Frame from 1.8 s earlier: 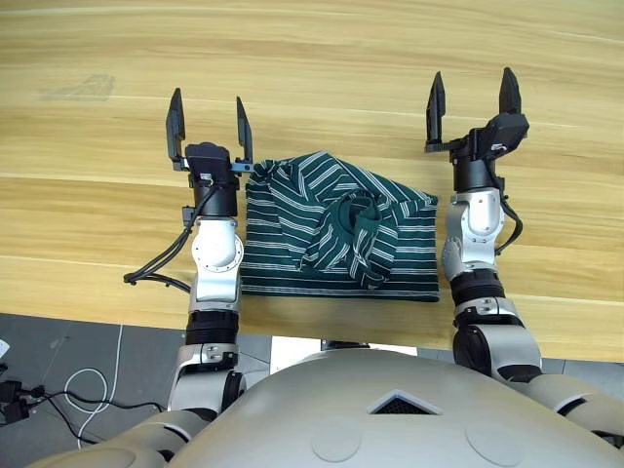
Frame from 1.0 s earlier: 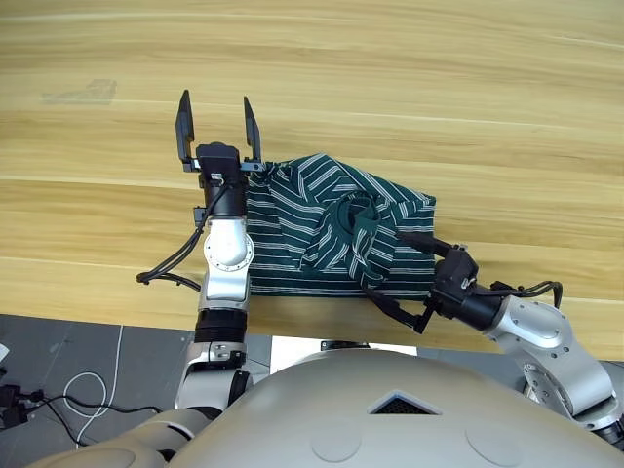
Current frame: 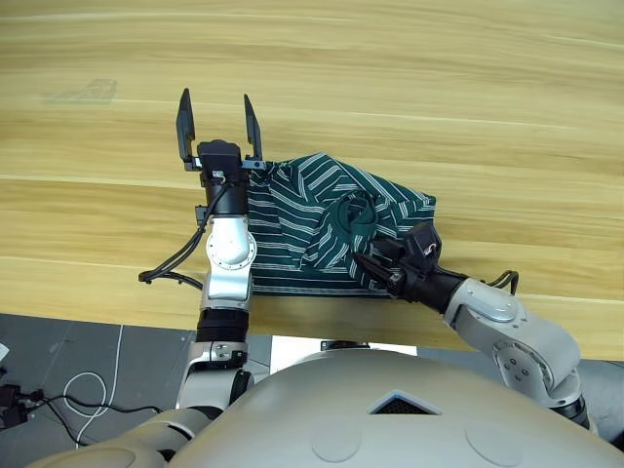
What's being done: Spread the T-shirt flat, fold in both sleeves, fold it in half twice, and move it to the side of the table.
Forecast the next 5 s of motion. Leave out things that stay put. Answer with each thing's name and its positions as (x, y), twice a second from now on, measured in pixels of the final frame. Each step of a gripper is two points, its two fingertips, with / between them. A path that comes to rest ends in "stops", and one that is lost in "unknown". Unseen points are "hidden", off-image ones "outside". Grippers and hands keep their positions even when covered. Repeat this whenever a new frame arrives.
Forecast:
green striped T-shirt: (338, 233) (338, 233) (338, 231) (339, 225) (339, 221) (339, 217) (330, 207) (319, 196) (323, 209) (327, 114) (334, 71)
left gripper: (186, 88)/(246, 94) (186, 86)/(245, 92) (188, 77)/(252, 88) (261, 174)/(310, 188) (295, 199)/(336, 215) (314, 200)/(349, 217) (273, 163)/(297, 177) (217, 118)/(228, 126) (236, 131)/(241, 136) outside outside
right gripper: (352, 254)/(371, 241) (361, 253)/(368, 247) (393, 196)/(397, 191) (391, 158)/(395, 153) (381, 140)/(386, 134) (371, 124)/(376, 118) (387, 121)/(392, 115) (409, 120)/(414, 114) (411, 133)/(415, 127) outside outside

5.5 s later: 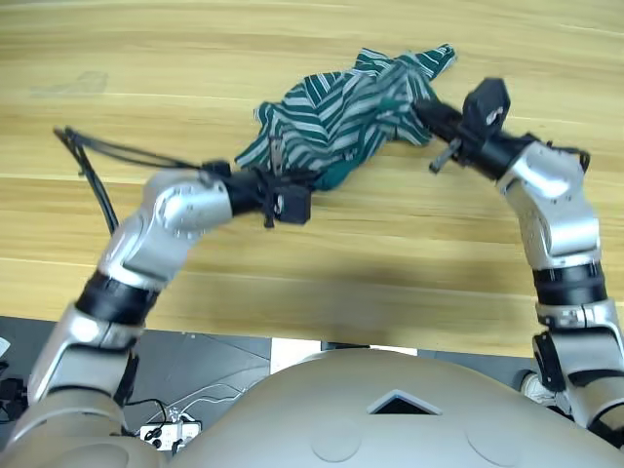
green striped T-shirt: (346, 117) (349, 149) (351, 180) (354, 212) (354, 210) (354, 210) (355, 211) (356, 212) (357, 213) (365, 205) (370, 200)
left gripper: (318, 173)/(320, 177) (303, 143)/(313, 171) (289, 113)/(306, 164) (274, 83)/(299, 158) (316, 32)/(337, 88) (307, 64)/(329, 113) (313, 77)/(331, 125) (324, 81)/(340, 130) (336, 86)/(348, 135) (303, 93)/(319, 138) (278, 89)/(302, 134)
right gripper: (412, 106)/(416, 101) (415, 114)/(426, 98) (418, 123)/(435, 96) (421, 131)/(445, 93) (409, 140)/(432, 108) (400, 158)/(420, 128) (400, 160)/(421, 132) (400, 161)/(422, 134) (400, 163)/(423, 136) (421, 155)/(443, 127) (435, 178)/(452, 147)

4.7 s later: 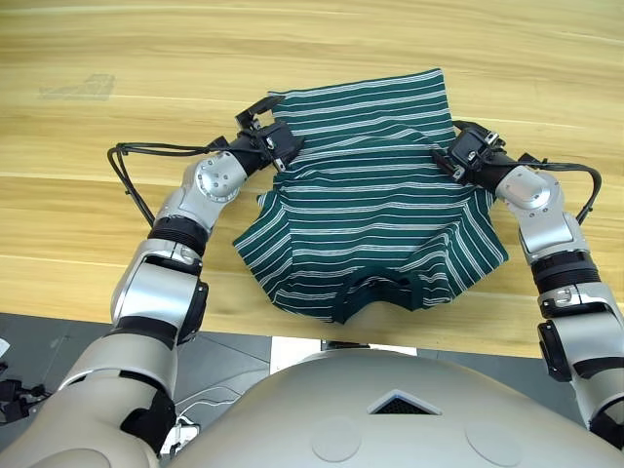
left gripper: (285, 97)/(304, 139) (273, 84)/(301, 130) (262, 71)/(297, 120) (251, 58)/(293, 110) (277, 115)/(308, 160) (303, 172)/(322, 209) (239, 144)/(279, 183) (215, 214)/(251, 225) (222, 249)/(253, 246) (233, 243)/(260, 241) (240, 238)/(258, 237)
right gripper: (431, 151)/(452, 122) (437, 195)/(452, 164) (443, 240)/(452, 206) (449, 284)/(451, 249) (460, 289)/(461, 256) (470, 295)/(471, 263) (459, 275)/(459, 227) (520, 90)/(565, 72) (538, 0)/(603, 0) (523, 4)/(586, 0) (516, 10)/(575, 0)

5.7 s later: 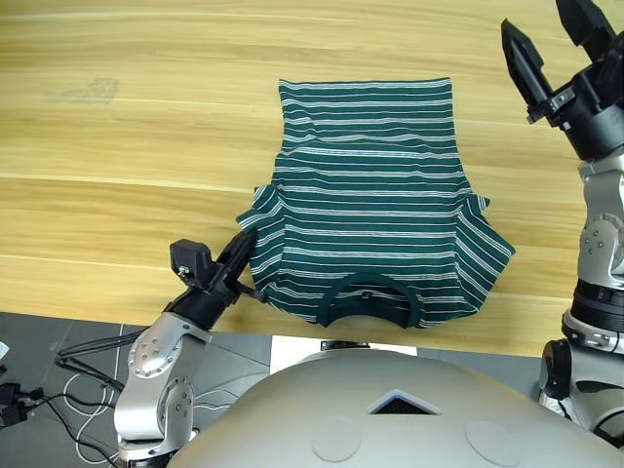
left gripper: (250, 230)/(256, 231) (272, 235)/(281, 243) (293, 240)/(306, 254) (282, 233)/(302, 250) (134, 177)/(181, 183) (49, 147)/(112, 146) (66, 153)/(128, 154) (92, 159)/(151, 162) (115, 161)/(172, 167) (140, 159)/(197, 170) (173, 174)/(218, 190)
right gripper: (505, 20)/(560, 0) (503, 34)/(554, 12) (502, 49)/(549, 24) (501, 84)/(542, 57) (503, 195)/(527, 178) (499, 263)/(513, 251) (495, 262)/(505, 252) (494, 257)/(498, 252) (469, 251)/(474, 246) (433, 252)/(437, 247) (425, 250)/(430, 240)

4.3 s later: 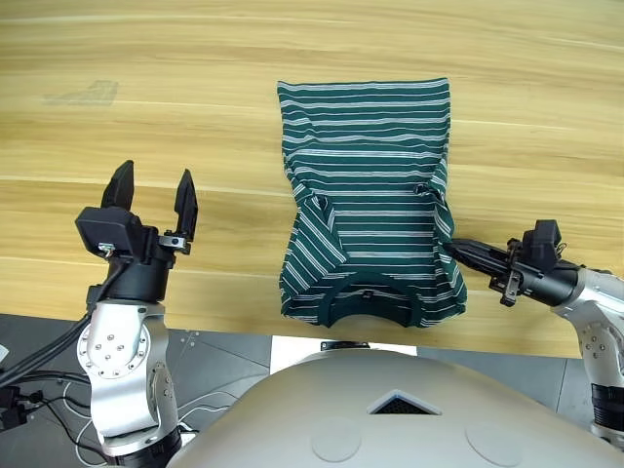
green striped T-shirt: (370, 200) (370, 200) (370, 200) (370, 200) (370, 200) (369, 200) (365, 200) (349, 191) (342, 200) (343, 232) (340, 220)
left gripper: (131, 160)/(187, 169) (154, 158)/(211, 172) (202, 197)/(230, 219) (250, 237)/(252, 264) (292, 270)/(283, 293) (303, 278)/(292, 296) (291, 288)/(289, 293) (261, 278)/(259, 284) (232, 274)/(232, 281) (243, 310)/(243, 319) (240, 263)/(240, 272)
right gripper: (443, 247)/(448, 242) (417, 260)/(420, 254) (436, 235)/(443, 219) (453, 230)/(461, 207) (458, 291)/(453, 273) (445, 303)/(437, 292) (437, 296)/(435, 290) (430, 273)/(430, 262) (445, 273)/(445, 260) (462, 288)/(461, 273) (451, 246)/(453, 231)

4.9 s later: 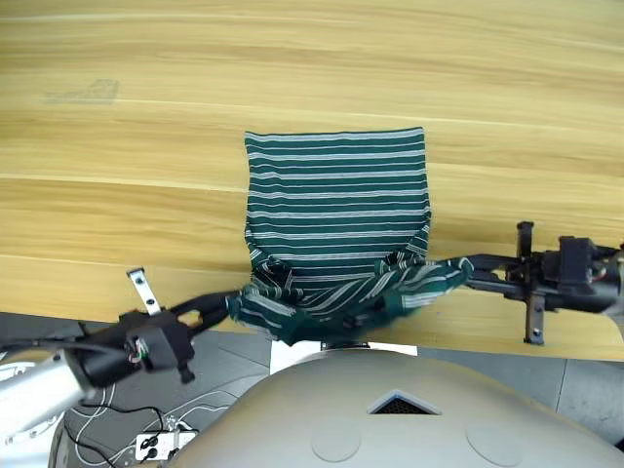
green striped T-shirt: (340, 229) (337, 184) (333, 166) (320, 153) (307, 141) (310, 132) (337, 128) (365, 124) (343, 166) (340, 185) (340, 185)
left gripper: (237, 293)/(237, 302) (251, 143)/(253, 150) (243, 115)/(245, 123) (203, 84)/(224, 93) (164, 52)/(203, 63) (148, 35)/(202, 49) (168, 38)/(229, 60) (188, 42)/(256, 71) (189, 26)/(265, 62) (189, 31)/(264, 76) (244, 128)/(283, 179)
right gripper: (460, 276)/(462, 260) (414, 125)/(418, 113) (401, 125)/(413, 110) (392, 117)/(407, 99) (384, 108)/(401, 88) (389, 105)/(405, 84) (414, 109)/(425, 92) (439, 113)/(444, 100) (398, 220)/(399, 201) (377, 291)/(375, 261) (386, 275)/(382, 248)

